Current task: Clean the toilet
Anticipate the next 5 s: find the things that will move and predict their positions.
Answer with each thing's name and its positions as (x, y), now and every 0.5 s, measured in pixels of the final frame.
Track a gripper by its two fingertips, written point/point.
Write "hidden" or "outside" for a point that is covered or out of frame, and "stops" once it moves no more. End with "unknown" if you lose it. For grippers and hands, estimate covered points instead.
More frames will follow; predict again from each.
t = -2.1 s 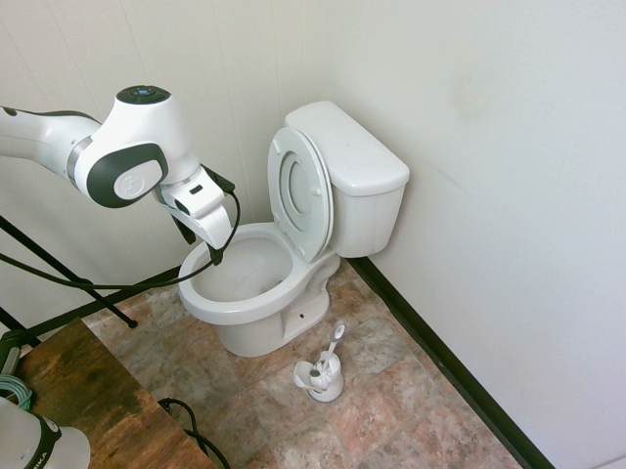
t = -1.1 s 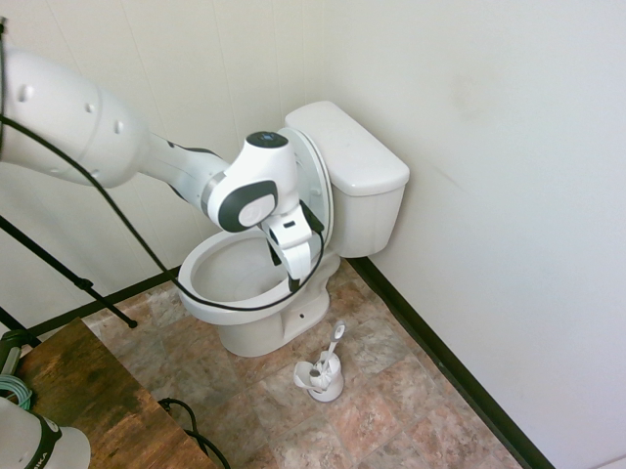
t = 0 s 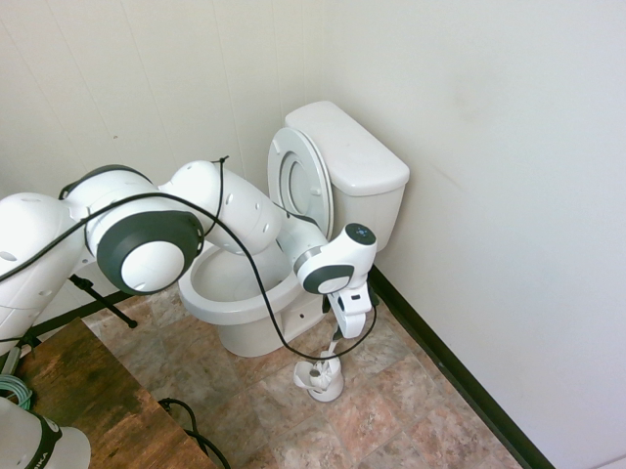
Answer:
white toilet brush: (326, 359) (326, 359) (326, 359) (326, 359) (326, 359) (326, 359) (322, 362) (316, 365) (313, 366) (304, 337) (295, 297)
robot gripper: (335, 340)/(325, 313) (338, 346)/(327, 318) (338, 348)/(328, 320) (338, 345)/(329, 323) (336, 339)/(331, 326) (335, 337)/(332, 330) (325, 343)/(323, 337) (308, 350)/(306, 344) (301, 349)/(298, 342) (288, 314)/(285, 308) (274, 267)/(270, 261)

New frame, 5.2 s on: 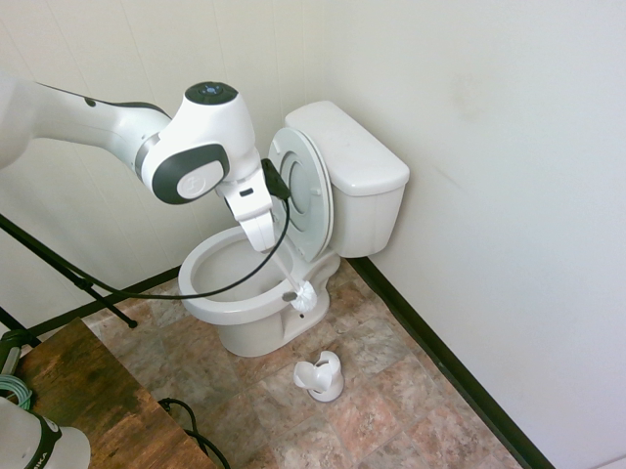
white toilet brush: (291, 280) (273, 261) (256, 238) (253, 235) (261, 245) (264, 249) (252, 249) (230, 261) (229, 274) (244, 281) (256, 277)
robot gripper: (268, 248)/(264, 242) (248, 226)/(244, 221) (227, 202)/(223, 197) (227, 198)/(222, 195) (242, 209)/(237, 206) (246, 213)/(242, 211) (230, 214)/(226, 211) (207, 223)/(202, 221) (206, 238)/(201, 236) (223, 252)/(217, 249) (246, 244)/(240, 241)

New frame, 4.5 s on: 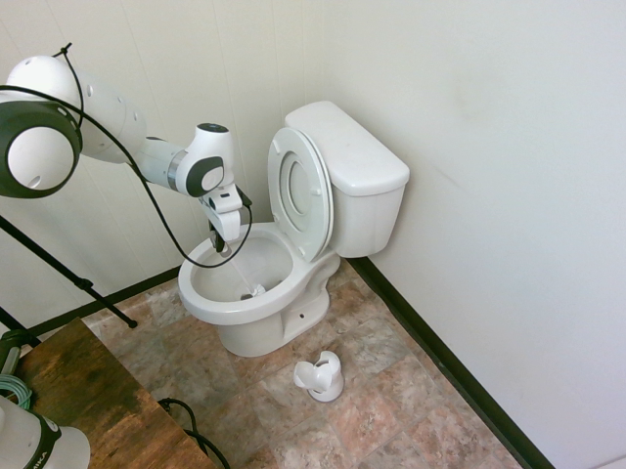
white toilet brush: (246, 281) (257, 277) (269, 272) (268, 258) (266, 241) (258, 225) (269, 233) (262, 292) (267, 326) (291, 336) (302, 351)
robot gripper: (224, 253)/(218, 250) (247, 244)/(242, 241) (271, 234)/(265, 232) (269, 215)/(263, 212) (264, 198)/(258, 195) (249, 173)/(244, 170) (255, 171)/(249, 168) (250, 241)/(246, 236) (261, 282)/(258, 277) (293, 299)/(290, 293) (311, 315)/(308, 309)

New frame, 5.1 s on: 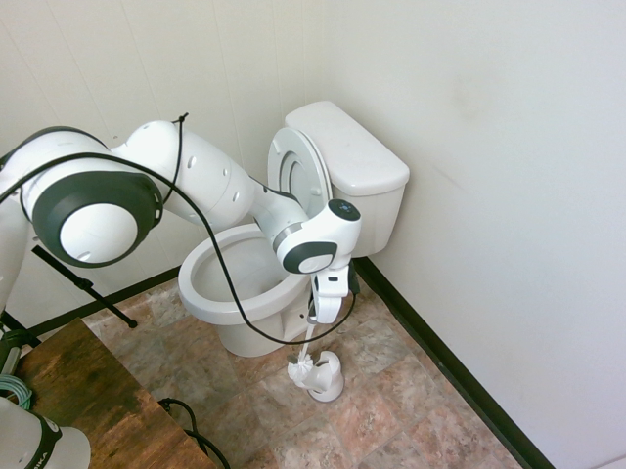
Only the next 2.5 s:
white toilet brush: (304, 356) (306, 358) (313, 353) (321, 352) (316, 358) (314, 359)
robot gripper: (314, 320)/(311, 314) (327, 322)/(324, 317) (335, 318)/(333, 312) (335, 319)/(331, 313) (330, 327)/(327, 321) (330, 326)/(326, 321)

